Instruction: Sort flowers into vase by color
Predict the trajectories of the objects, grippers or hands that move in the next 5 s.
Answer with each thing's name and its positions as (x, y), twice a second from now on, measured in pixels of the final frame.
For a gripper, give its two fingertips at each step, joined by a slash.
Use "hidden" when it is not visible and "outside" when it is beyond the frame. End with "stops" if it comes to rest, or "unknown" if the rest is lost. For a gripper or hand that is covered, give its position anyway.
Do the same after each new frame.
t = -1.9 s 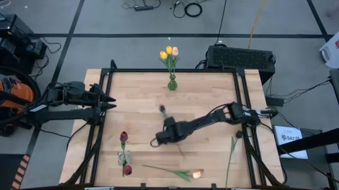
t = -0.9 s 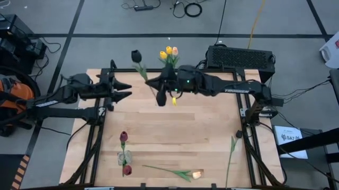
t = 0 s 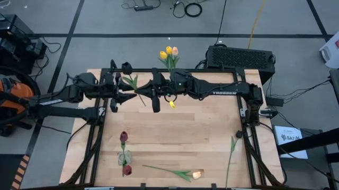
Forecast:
black tulip: (133, 83) (133, 83) (134, 83) (131, 79) (117, 79) (98, 92) (89, 104) (90, 114) (101, 114) (94, 125) (95, 134)
robot's left gripper: (137, 88)/(137, 95) (141, 88)/(141, 95) (142, 90)/(142, 92) (142, 91)/(142, 91) (127, 89)/(127, 89) (99, 107)/(99, 108) (102, 114)/(102, 114) (102, 120)/(102, 120) (109, 125)/(109, 125) (101, 137)/(101, 137) (104, 142)/(104, 142)
robot's right gripper: (135, 91)/(135, 91) (135, 91)/(135, 91) (136, 91)/(136, 91) (136, 87)/(136, 86) (146, 86)/(148, 82) (149, 93)/(152, 89) (153, 95)/(157, 93) (156, 96)/(159, 93) stops

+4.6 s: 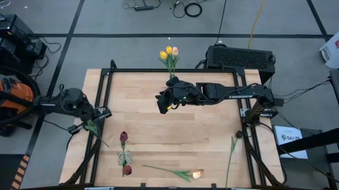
black tulip: (92, 128) (96, 136) (98, 144) (102, 149) (106, 150) (109, 150) (112, 150) (115, 148) (118, 146) stops
robot's left gripper: (100, 138)/(100, 138) (104, 145)/(104, 145) (105, 151)/(105, 152) (109, 155)/(109, 155) (112, 156)/(112, 156) (115, 156)/(114, 157) (117, 156)/(117, 156) (118, 156)/(115, 157) (121, 154)/(115, 157) (124, 150)/(119, 154) (120, 148)/(115, 151)

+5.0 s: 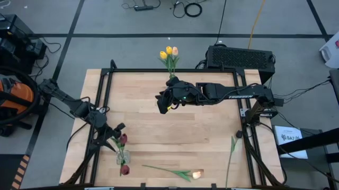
robot's left gripper: (120, 148)/(115, 151) (118, 136)/(113, 140) (120, 107)/(118, 113) (124, 101)/(124, 108) (132, 91)/(133, 96) (133, 86)/(134, 88) (135, 84)/(135, 85) (136, 88)/(136, 89) stops
robot's right gripper: (156, 96)/(160, 93) (156, 96)/(160, 93) (156, 96)/(160, 93) (156, 96)/(160, 93) (156, 96)/(160, 93) (163, 96)/(166, 94) (196, 111)/(199, 111) (212, 139)/(218, 139) (221, 153)/(228, 155) (229, 153)/(235, 153) (225, 153)/(227, 153)

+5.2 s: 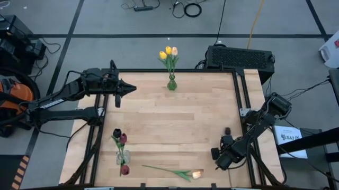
black tulip: (228, 154) (207, 135) (186, 111) (160, 96) (150, 89) (144, 88) (142, 86) (143, 86) (140, 87) (127, 97) (124, 124)
robot's left gripper: (136, 87)/(136, 89) (136, 86)/(136, 87) (137, 88)/(137, 89) (137, 90)/(136, 96) (134, 88)/(131, 96) (142, 89)/(139, 96) (146, 88)/(143, 94) (146, 91)/(146, 91) (141, 88)/(141, 88) (129, 102)/(128, 103) (130, 128)/(130, 128)
robot's right gripper: (224, 151)/(224, 151) (207, 137)/(207, 137) (187, 115)/(187, 115) (161, 103)/(161, 103) (150, 96)/(150, 96) (144, 96)/(144, 96) (143, 94)/(143, 94) (144, 95)/(144, 95) (154, 97)/(156, 93) (168, 106)/(172, 104) (165, 107)/(169, 105)

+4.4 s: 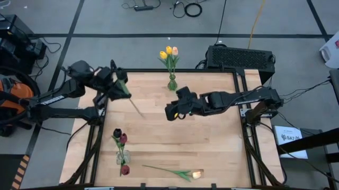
black tulip: (128, 91) (125, 118) (115, 148) (94, 183) hidden (83, 170) (90, 163) (100, 156) (106, 155) (112, 157) (111, 161)
robot's left gripper: (130, 96)/(130, 96) (131, 122)/(131, 123) (125, 153)/(125, 153) (97, 187)/(96, 188) outside (85, 185)/(84, 185) (95, 164)/(94, 165) (101, 159)/(100, 160) (110, 159)/(110, 159) (116, 157)/(114, 159) (118, 156)/(113, 161)

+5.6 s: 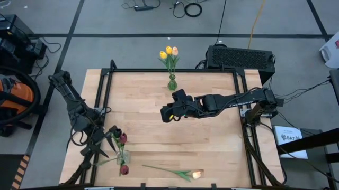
peach tulip: (177, 173) (177, 173) (177, 173) (177, 173) (177, 173) (177, 173) (177, 173) (177, 172) (176, 172) (178, 162) (185, 137)
robot's left gripper: (115, 152)/(109, 158) (114, 143)/(108, 149) (116, 120)/(112, 128) (111, 96)/(110, 104) (114, 99)/(114, 107) (117, 94)/(118, 100) (132, 96)/(133, 101) (138, 97)/(139, 102) (139, 97)/(140, 102) (140, 95)/(140, 100) (148, 92)/(149, 97)
robot's right gripper: (163, 107)/(167, 105) (163, 107)/(167, 105) (163, 107)/(167, 105) (163, 107)/(167, 105) (163, 105)/(167, 103) (175, 136)/(178, 132) (180, 163)/(182, 159) (184, 175)/(185, 170) (179, 177)/(181, 172) (183, 174)/(183, 173) (195, 140)/(195, 140)

